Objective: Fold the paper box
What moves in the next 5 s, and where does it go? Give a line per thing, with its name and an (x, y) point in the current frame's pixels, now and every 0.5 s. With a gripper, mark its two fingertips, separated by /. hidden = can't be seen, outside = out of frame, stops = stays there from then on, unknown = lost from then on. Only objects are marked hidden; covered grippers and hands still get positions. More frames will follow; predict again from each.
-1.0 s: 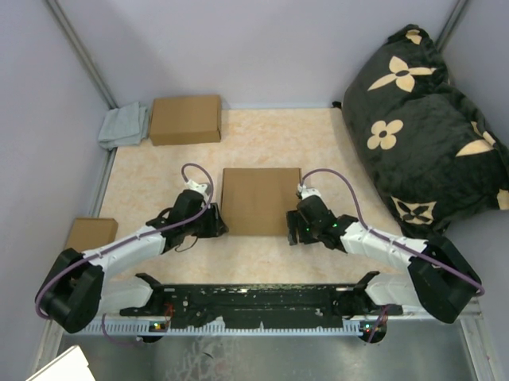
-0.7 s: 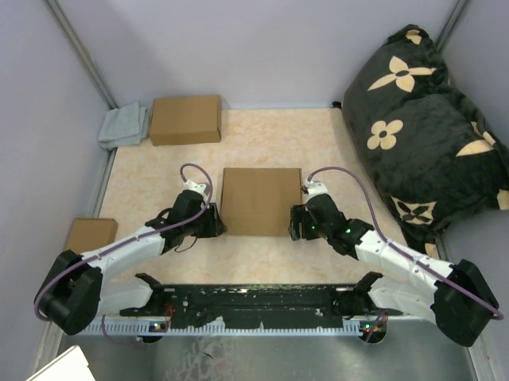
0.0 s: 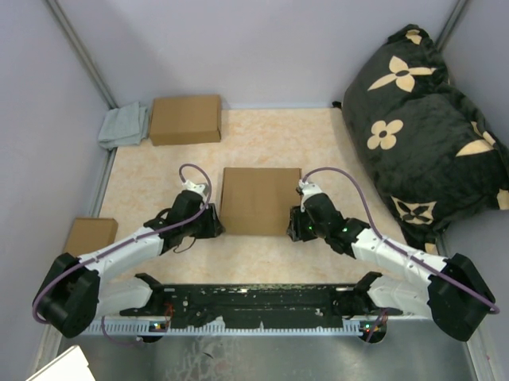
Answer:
robot's left gripper: (217, 230)/(224, 229) (217, 230)/(224, 230) (222, 220)/(226, 220) (230, 227)/(230, 227) (233, 234)/(233, 234) (224, 222)/(224, 222) (226, 218)/(226, 218) (271, 230)/(273, 230) (288, 243)/(289, 244) (291, 241)/(293, 242) (280, 220)/(293, 224)
robot's right gripper: (288, 230)/(297, 228) (288, 232)/(297, 230) (288, 221)/(293, 219) (242, 139)/(243, 139) (242, 175)/(243, 174) (223, 189)/(225, 188) (263, 172)/(264, 171) (289, 162)/(292, 162) (290, 182)/(293, 182) (276, 180)/(279, 180) (283, 179)/(290, 178)

